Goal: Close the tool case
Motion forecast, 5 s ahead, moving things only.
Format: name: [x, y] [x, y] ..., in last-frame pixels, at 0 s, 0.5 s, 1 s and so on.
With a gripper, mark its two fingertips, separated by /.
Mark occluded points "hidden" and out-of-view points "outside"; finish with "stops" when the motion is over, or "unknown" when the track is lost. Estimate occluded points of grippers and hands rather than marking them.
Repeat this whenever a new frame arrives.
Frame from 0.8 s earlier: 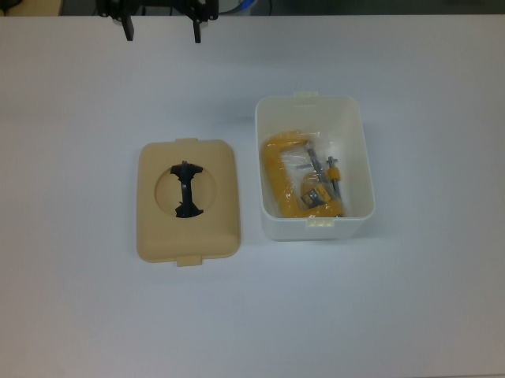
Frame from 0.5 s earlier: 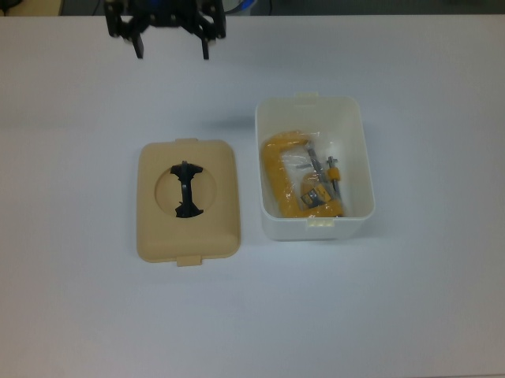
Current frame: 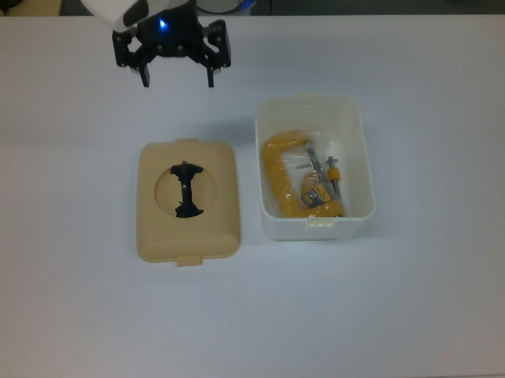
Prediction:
tan lid with black handle: [188, 201] [188, 201] [188, 201] [188, 201] [188, 201] [187, 201] [182, 201] [160, 170] [169, 144] [225, 135] [276, 133]
gripper: [151, 83]/[209, 84] [149, 103]/[205, 104] [132, 159]/[182, 162] [133, 163]/[183, 164] [157, 170]/[205, 168] [168, 185]/[197, 183] [179, 185]/[185, 185] [157, 157]/[163, 157] [151, 105]/[158, 106] [228, 109]/[235, 109] [283, 109]/[290, 109]

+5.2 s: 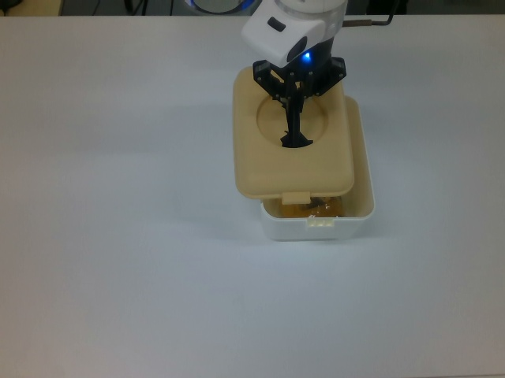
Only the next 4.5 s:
tan lid with black handle: [292, 132] [311, 143] [312, 154] stops
gripper: [292, 109]/[298, 109] [311, 119]/[317, 119] [316, 132]/[322, 132] [310, 132]/[327, 132] [289, 127]/[337, 129] [206, 61]/[268, 67] [157, 14]/[219, 20] [157, 9]/[219, 14] [146, 9]/[208, 13] [147, 14]/[210, 16]

